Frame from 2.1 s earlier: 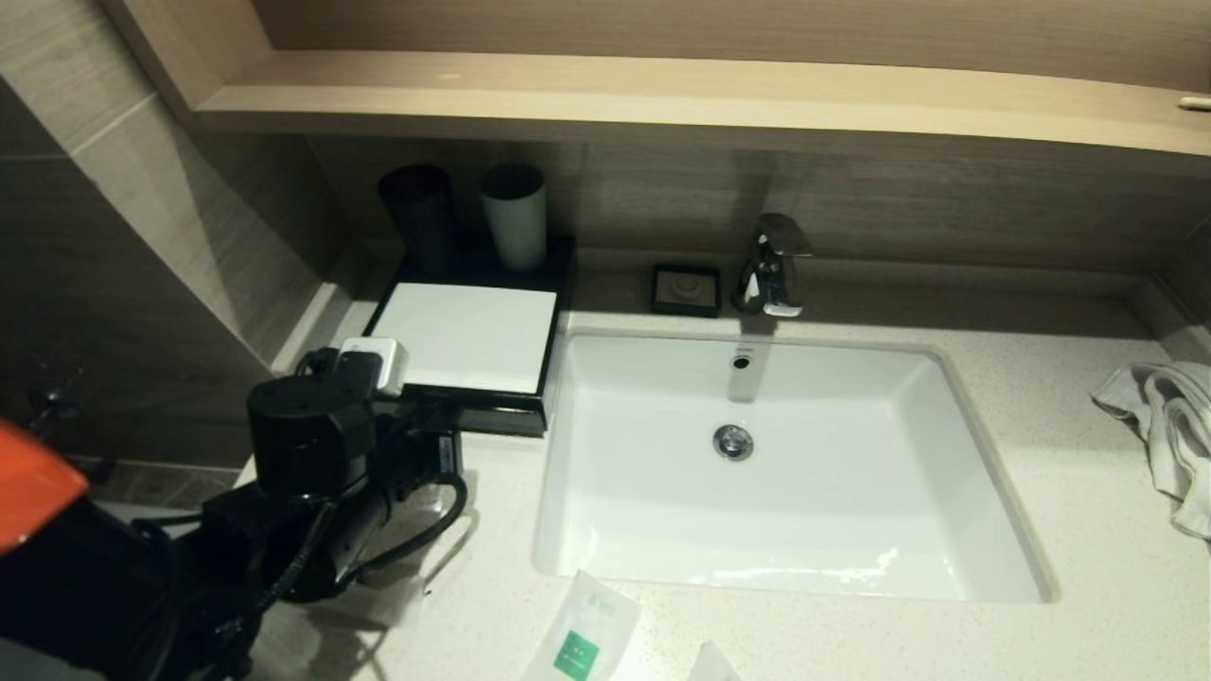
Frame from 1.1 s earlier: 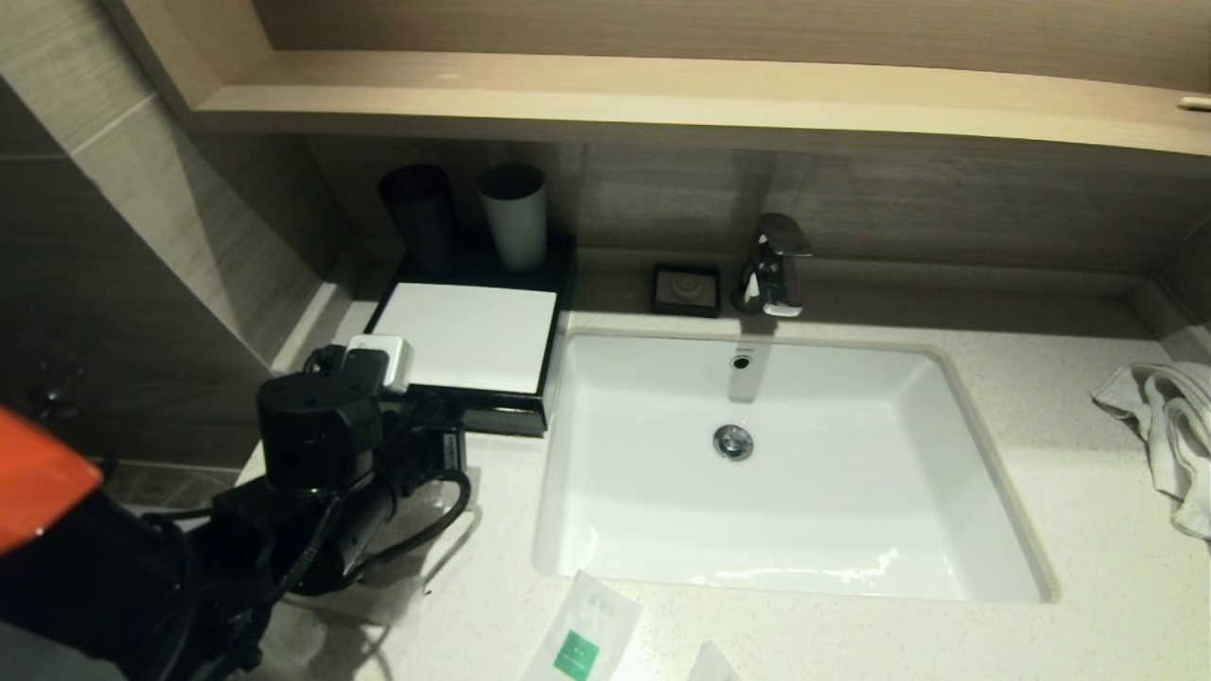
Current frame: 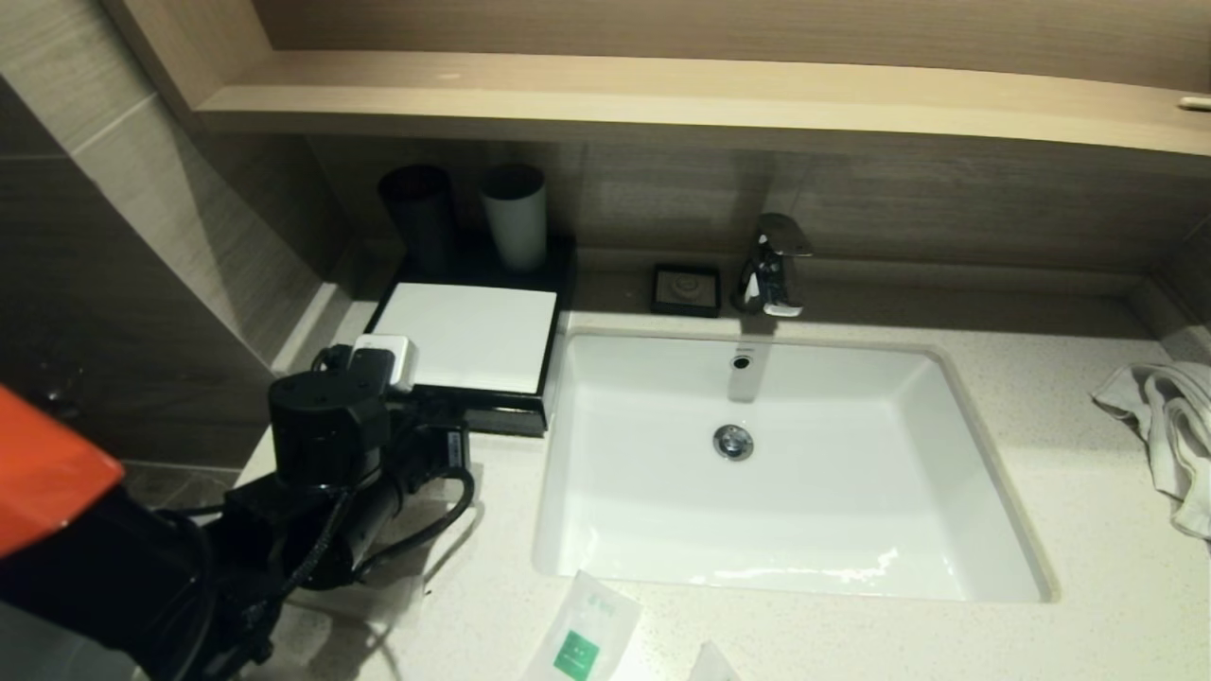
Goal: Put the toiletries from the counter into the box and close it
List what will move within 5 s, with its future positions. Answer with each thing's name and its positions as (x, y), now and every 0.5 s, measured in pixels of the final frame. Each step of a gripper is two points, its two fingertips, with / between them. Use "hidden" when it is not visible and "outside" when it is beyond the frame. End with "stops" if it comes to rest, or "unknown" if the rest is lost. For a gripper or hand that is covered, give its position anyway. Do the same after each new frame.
black box drawer: (452, 367) (452, 367) (452, 367) (452, 368) (451, 373) (448, 381) (444, 395) (439, 408) (435, 420) (431, 432) (428, 443)
narrow packet with green label: hidden hidden hidden hidden hidden hidden (437, 397) (433, 409) (429, 422) (425, 434) (422, 445)
robot's left gripper: (441, 404)/(443, 404) (441, 405)/(443, 405) (441, 408)/(443, 408) (439, 412)/(442, 412) (437, 418)/(439, 418) (430, 428)/(432, 429) (419, 441)/(421, 441) (411, 452)/(413, 452) (403, 465)/(406, 466) (394, 486)/(397, 486) (378, 504)/(381, 504)

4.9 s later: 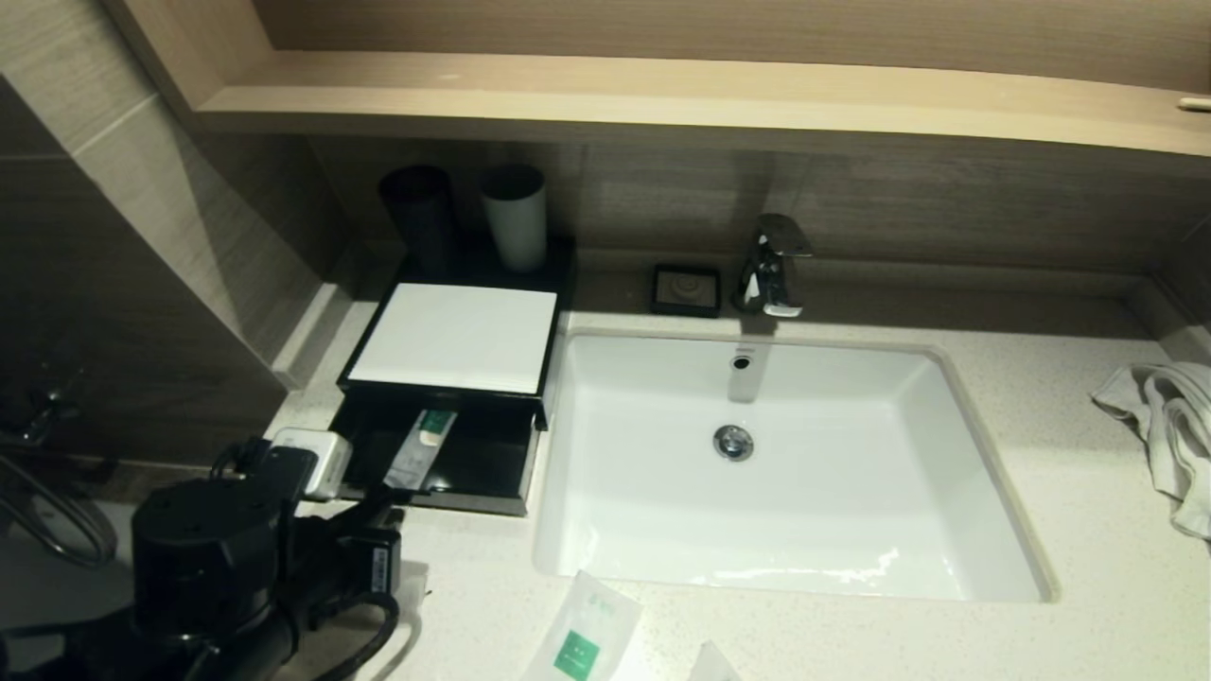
robot's left gripper: (380, 502)/(383, 502) (367, 502)/(370, 503) (366, 472)/(369, 472) (390, 446)/(393, 446) (402, 459)/(405, 459) (405, 474)/(407, 475) (395, 496)/(397, 497) (380, 503)/(383, 504) (362, 486)/(365, 487) (283, 507)/(286, 508) (179, 607)/(182, 608)

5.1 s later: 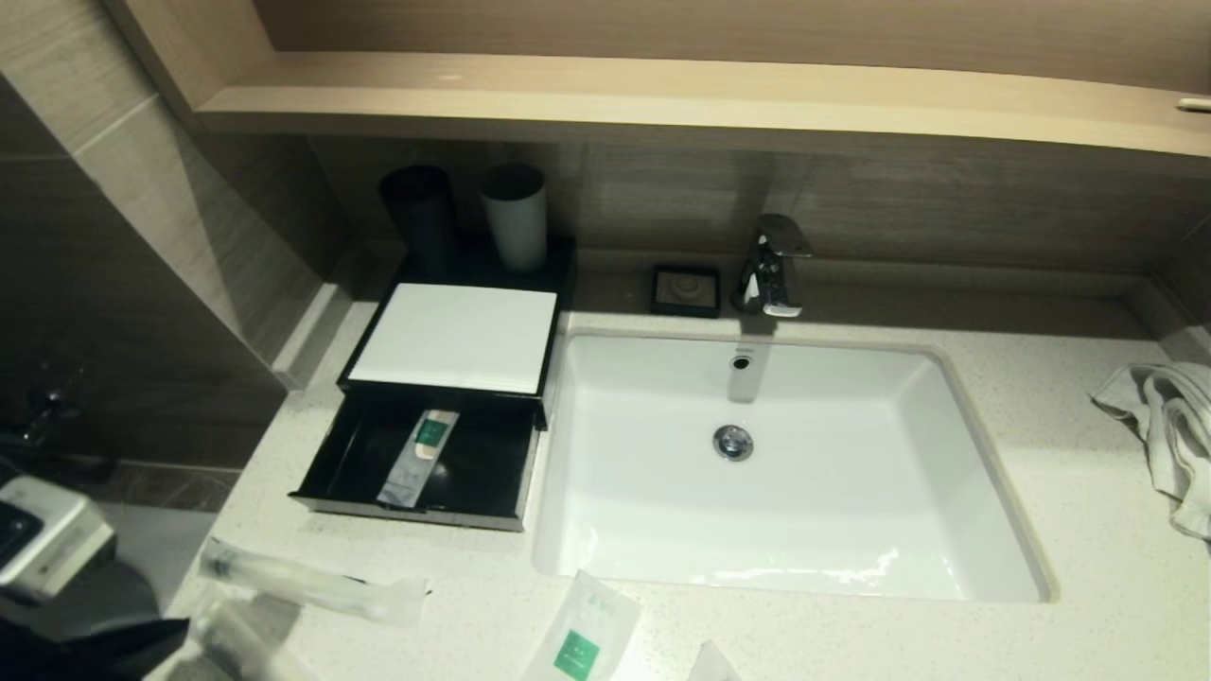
robot's left gripper: (175, 622)/(179, 624) (199, 674)/(202, 676) (306, 539)/(309, 541) (395, 561)/(397, 563) (446, 615)/(449, 617) (503, 636)/(505, 639) (528, 647)/(529, 650) (547, 647)/(549, 650) stops

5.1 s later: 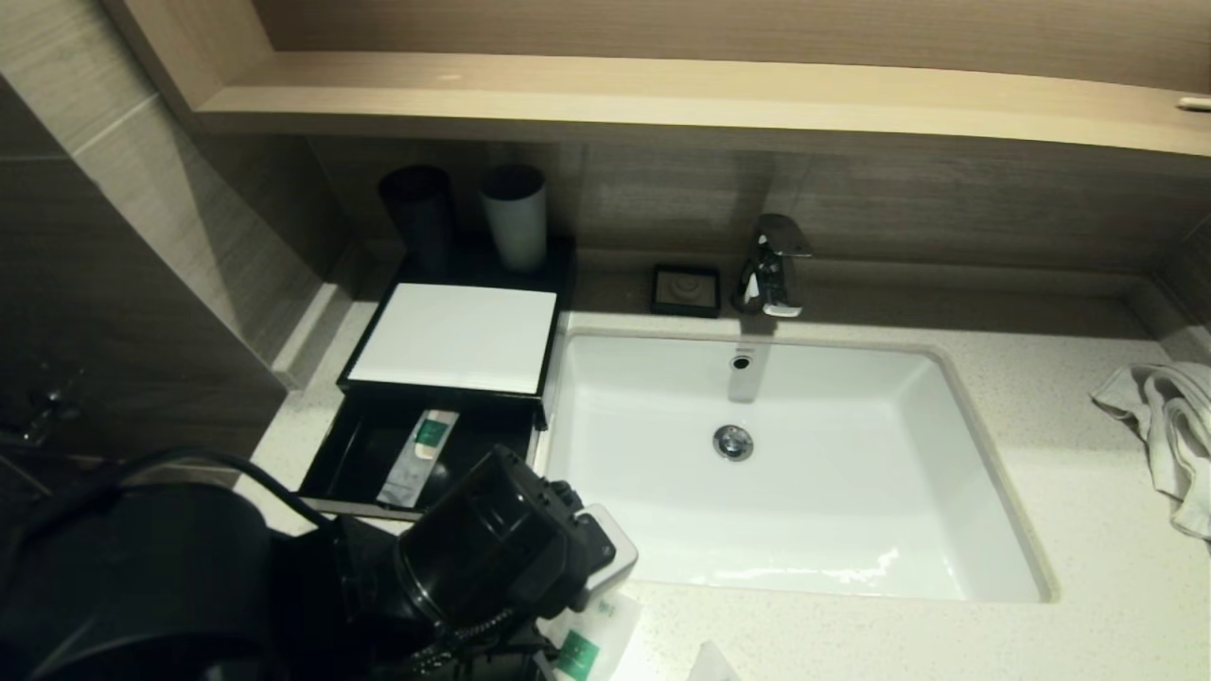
robot's left gripper: (551, 649)/(553, 652) (539, 643)/(541, 646) (524, 601)/(567, 671) (545, 575)/(610, 675) (551, 569)/outside (539, 558)/(614, 670) (539, 559)/(615, 671) (541, 565)/(620, 672) (537, 573)/(616, 679) stops

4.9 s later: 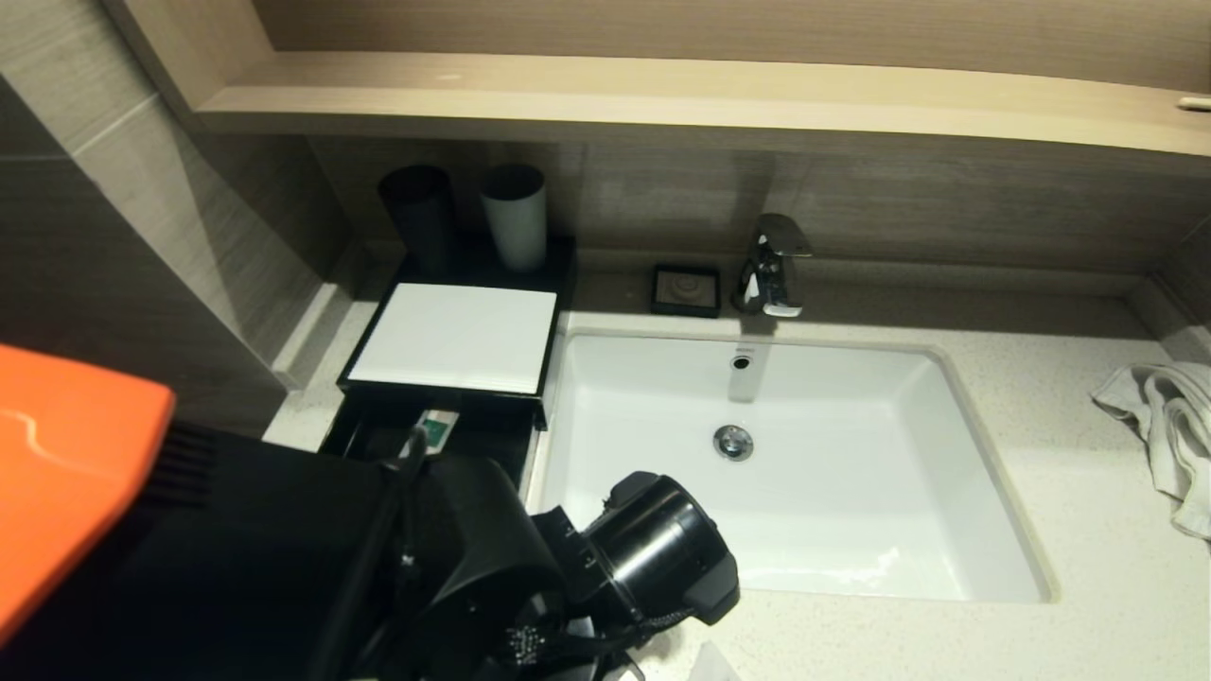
robot's left gripper: (537, 580)/outside (537, 585)/outside (544, 597)/outside (553, 602)/outside (551, 605)/outside (550, 607)/outside (551, 608)/outside (551, 611)/outside (561, 628)/outside (585, 666)/(587, 669) (587, 661)/(590, 664)

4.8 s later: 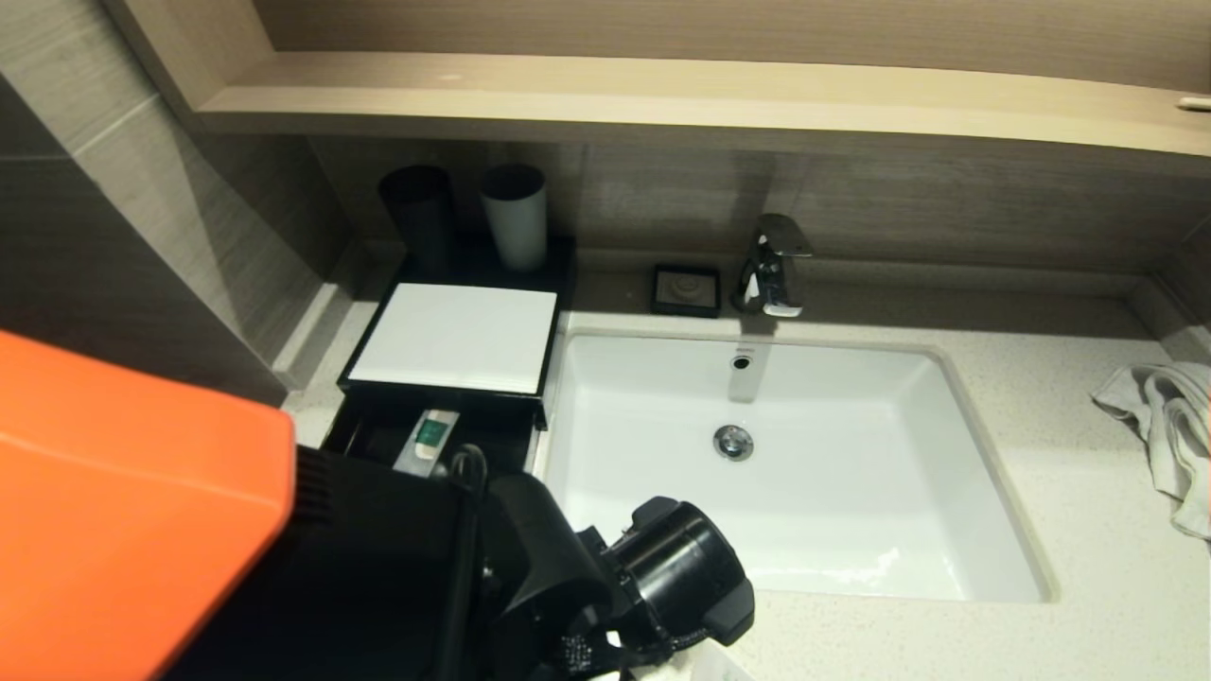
wide white packet with green label: (579, 643) hidden hidden hidden hidden hidden hidden hidden hidden (460, 452) (460, 462)
robot's left gripper: (585, 665)/(587, 669) (590, 630)/(593, 633) (589, 569)/(592, 571) (573, 508)/(576, 510) (549, 475)/(552, 477) (523, 440)/(526, 441) (504, 429)/(507, 430) (475, 428)/(478, 430) (464, 434)/(467, 436) (465, 461)/(468, 463) (470, 473)/(473, 474)

